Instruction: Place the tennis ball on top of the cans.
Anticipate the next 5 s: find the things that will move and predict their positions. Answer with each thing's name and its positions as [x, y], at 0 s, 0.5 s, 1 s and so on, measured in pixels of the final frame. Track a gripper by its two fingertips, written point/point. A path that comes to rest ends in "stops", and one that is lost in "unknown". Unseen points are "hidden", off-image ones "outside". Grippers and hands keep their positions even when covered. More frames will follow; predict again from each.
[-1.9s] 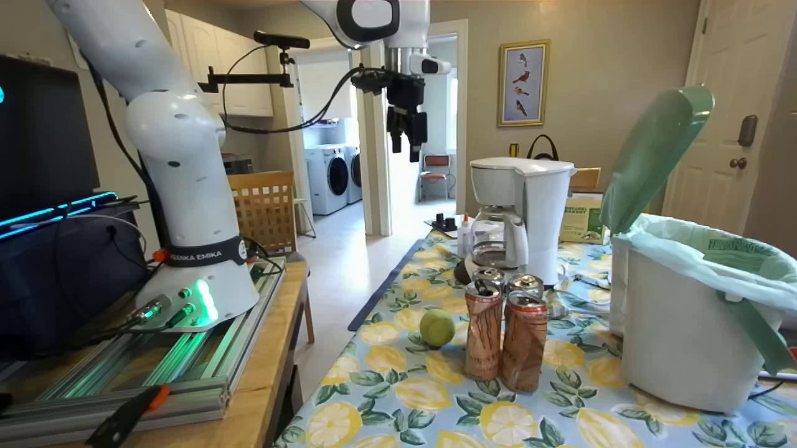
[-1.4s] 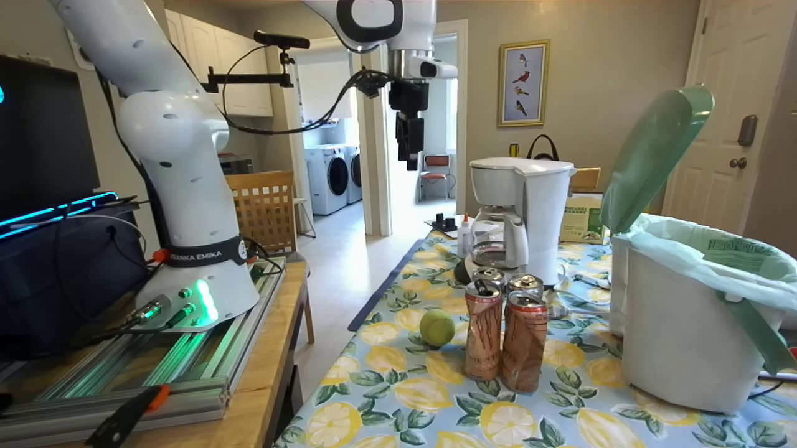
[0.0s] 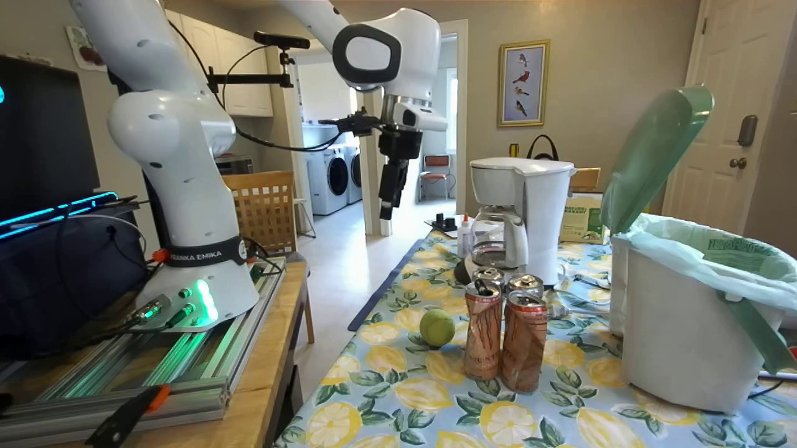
green tennis ball: [437, 329] [437, 329] [437, 329] [437, 329] [437, 329] [437, 329] [437, 329] [437, 329] [437, 329] [437, 327] [444, 300]
gripper: [386, 217]/[394, 207] [384, 242]/[399, 233] [384, 267]/[402, 262] [406, 286]/[423, 275] [414, 291]/[431, 283] [432, 302]/[445, 286] [434, 320]/[440, 298] [440, 321]/[441, 305] [442, 322]/[442, 305] [436, 330]/[435, 314] [440, 326]/[437, 315]

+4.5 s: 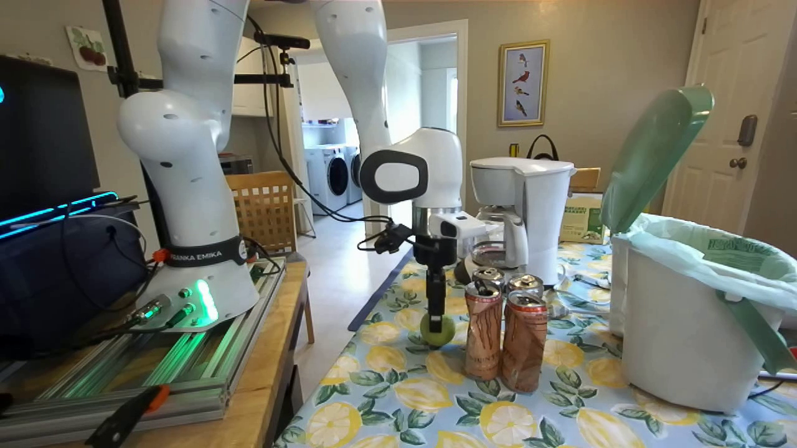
green tennis ball: [437, 329] [443, 301] [450, 274] [452, 244] [457, 215] [475, 190] [490, 169] [497, 160] [503, 152] [502, 172] [496, 259]
gripper: [436, 330]/[435, 313] [439, 327]/[436, 316] [449, 289]/[443, 284] [451, 237]/[445, 237] [453, 212]/[452, 214] [471, 185]/[474, 188] [487, 161]/[489, 166] [494, 152]/[495, 157] [497, 148]/[497, 153] [498, 148]/[497, 152] [494, 141]/[494, 149]

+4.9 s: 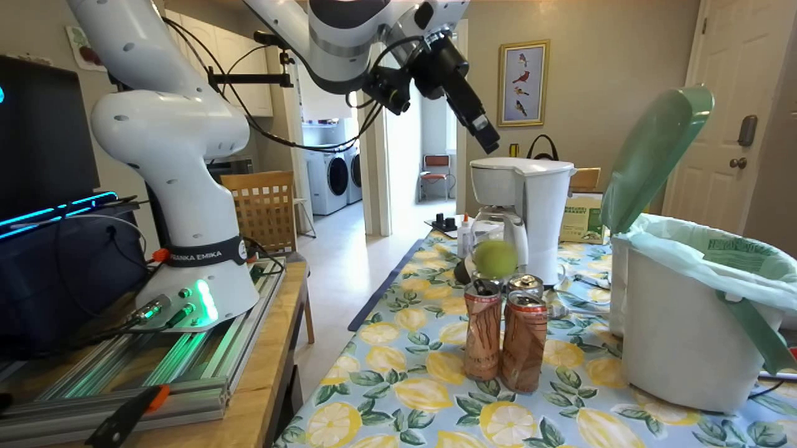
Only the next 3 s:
green tennis ball: [496, 259] hidden hidden hidden hidden [613, 297] [611, 296]
gripper: [495, 143]/[495, 150] [494, 141]/[494, 149] [494, 141]/[494, 149] [494, 141]/[493, 149] [481, 158]/[477, 158] [463, 162]/[463, 158] [459, 153]/[460, 152]

